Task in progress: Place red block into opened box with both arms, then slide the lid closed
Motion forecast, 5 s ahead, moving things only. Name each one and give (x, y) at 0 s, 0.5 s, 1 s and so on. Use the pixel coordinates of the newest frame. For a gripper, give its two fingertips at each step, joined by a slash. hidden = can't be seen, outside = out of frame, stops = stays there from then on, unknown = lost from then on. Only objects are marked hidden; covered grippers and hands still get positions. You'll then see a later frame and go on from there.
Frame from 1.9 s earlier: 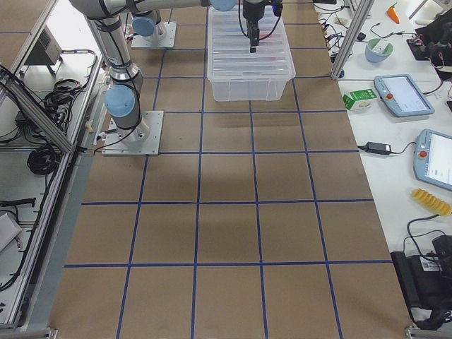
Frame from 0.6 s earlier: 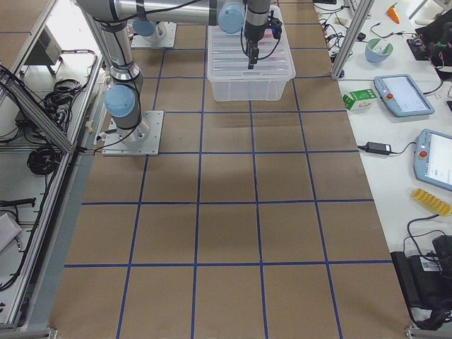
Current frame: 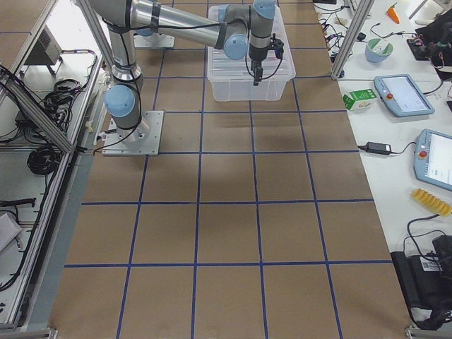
clear plastic box lid: (249, 42) (250, 48) (251, 54) (251, 61) (251, 66) stops
robot's left gripper: outside outside outside outside outside outside outside/(242, 1) (247, 8)/(243, 14) (246, 13)/(243, 18) (244, 17)/(242, 21) (248, 2)/(247, 4)
robot's right gripper: (253, 72)/(256, 85) (255, 81)/(257, 95) (259, 93)/(261, 108) (260, 102)/(261, 118) (260, 110)/(260, 126) (260, 105)/(260, 122) (258, 60)/(258, 76) (246, 44)/(248, 58) stops

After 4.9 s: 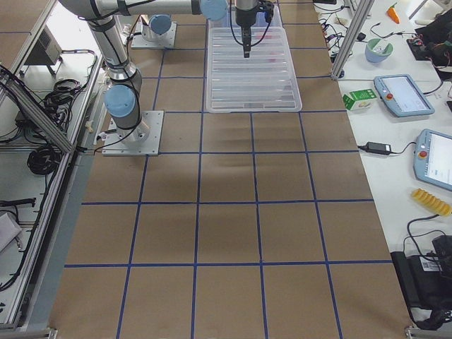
robot's left gripper: (247, 9)/(245, 12) outside (246, 2)/(245, 5) (245, 15)/(244, 18) (241, 23)/(241, 26) (236, 32)/(236, 35) (235, 36)/(235, 39) (242, 20)/(242, 29) (244, 1)/(243, 9) outside outside
robot's right gripper: (246, 44)/(247, 57) (246, 44)/(247, 57) (246, 44)/(247, 57) (246, 44)/(247, 58) (246, 44)/(247, 58) (246, 44)/(247, 58) (247, 45)/(248, 58) (253, 56)/(254, 70) (252, 85)/(256, 102) (248, 113)/(253, 130) (247, 118)/(252, 135)

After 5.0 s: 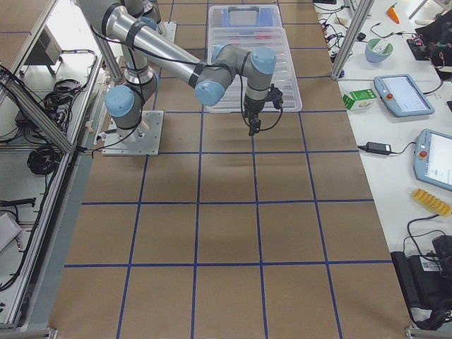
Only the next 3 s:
clear plastic box lid: (251, 69) (251, 63) (250, 53) (249, 43) stops
robot's right gripper: (247, 118)/(252, 135) (249, 111)/(252, 127) (249, 94)/(252, 110) (252, 84)/(254, 98) (254, 81)/(256, 95) (259, 51)/(262, 65) (249, 31)/(252, 44)

